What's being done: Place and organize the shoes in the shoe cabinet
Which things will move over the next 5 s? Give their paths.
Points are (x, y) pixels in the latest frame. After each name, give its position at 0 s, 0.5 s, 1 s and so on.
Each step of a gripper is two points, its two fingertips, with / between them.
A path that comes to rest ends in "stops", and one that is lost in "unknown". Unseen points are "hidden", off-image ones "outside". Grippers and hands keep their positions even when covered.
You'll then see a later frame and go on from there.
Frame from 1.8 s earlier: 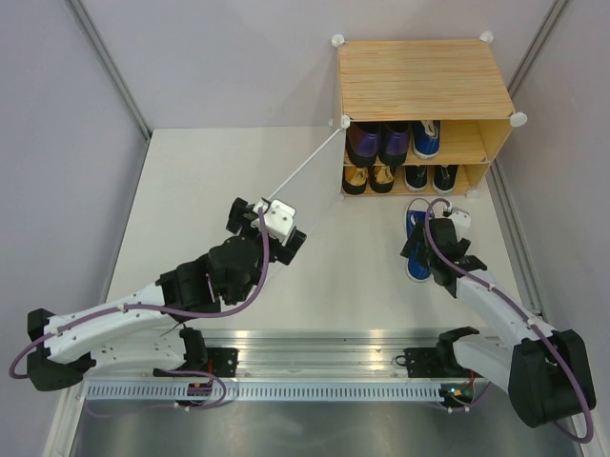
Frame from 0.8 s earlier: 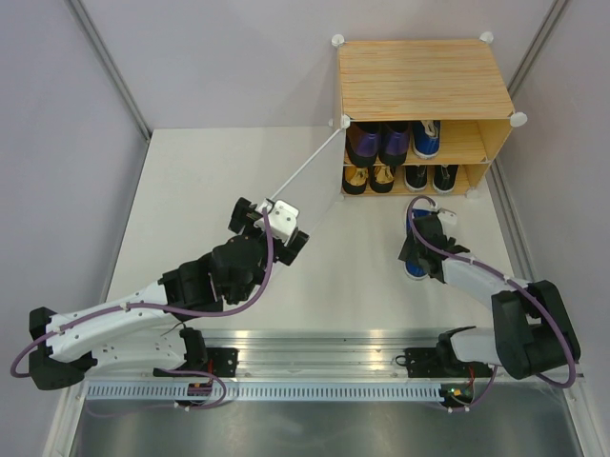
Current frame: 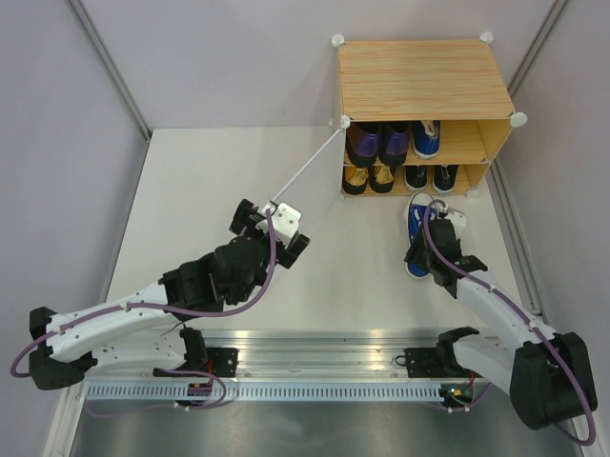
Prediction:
blue sneaker: (420, 235) (430, 228) (455, 201) (458, 182) (461, 157) (461, 143) (461, 139) (460, 136) stops
robot's right gripper: (411, 253)/(429, 260) (420, 246)/(440, 253) (443, 222)/(463, 231) (446, 203)/(466, 211) (455, 170)/(475, 177) (455, 153)/(475, 159) (456, 146)/(475, 152) (457, 139)/(476, 145) (454, 135)/(479, 143) (452, 135)/(478, 144) (448, 140)/(473, 149)

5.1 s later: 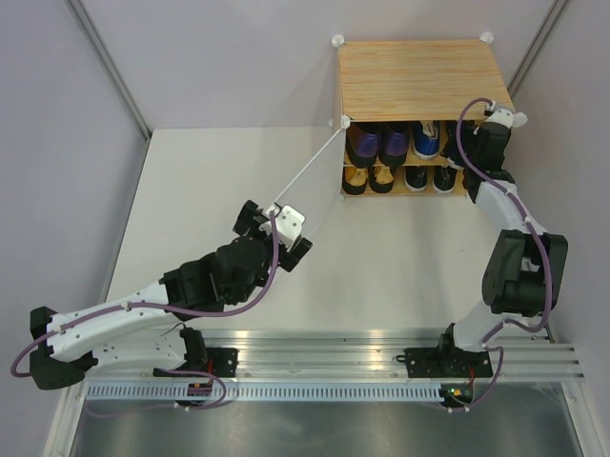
white translucent cabinet door: (302, 215) (302, 215) (301, 215) (300, 214) (299, 213) (295, 212) (291, 210) (291, 210) (291, 210) (308, 208) (418, 193)
robot's left gripper: (264, 210)/(298, 233) (264, 210)/(298, 233) (262, 209)/(297, 232) (260, 209)/(295, 231) (258, 207)/(293, 230) (241, 205)/(279, 227) (196, 184)/(228, 195) (171, 174)/(171, 174) (176, 179)/(176, 179) (299, 227)/(299, 227) (317, 232)/(317, 232)
robot's right gripper: (448, 144)/(473, 152) (456, 152)/(474, 159) (459, 180)/(459, 180) (461, 165)/(461, 165) (465, 158)/(465, 158) (448, 177)/(453, 180) (432, 206)/(443, 210) (467, 180)/(483, 180) (459, 193)/(477, 193) (463, 194)/(484, 194) (463, 196)/(484, 196)

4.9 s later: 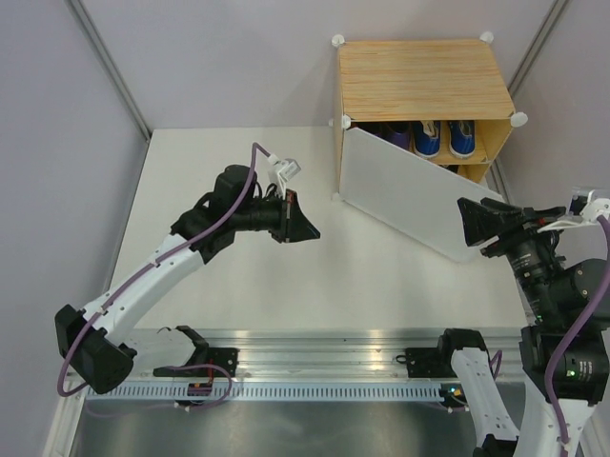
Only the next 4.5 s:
white translucent cabinet door: (417, 194) (421, 186) (423, 180) (425, 162) stops
robot's left gripper: (319, 234)/(319, 234) (269, 207)/(277, 208) (237, 218)/(252, 221) (230, 220)/(252, 224) (221, 220)/(252, 226) (218, 220)/(253, 226) (202, 218)/(240, 220) (188, 217)/(227, 216) (182, 219)/(221, 216) (182, 218)/(221, 215)
robot's right gripper: (464, 196)/(484, 196) (445, 197)/(445, 197) (435, 182)/(435, 182) (447, 146)/(447, 146) (437, 140)/(443, 143) (426, 141)/(439, 148) (422, 160)/(437, 166) (387, 216)/(416, 218) (395, 219)/(425, 225) (399, 218)/(430, 224)

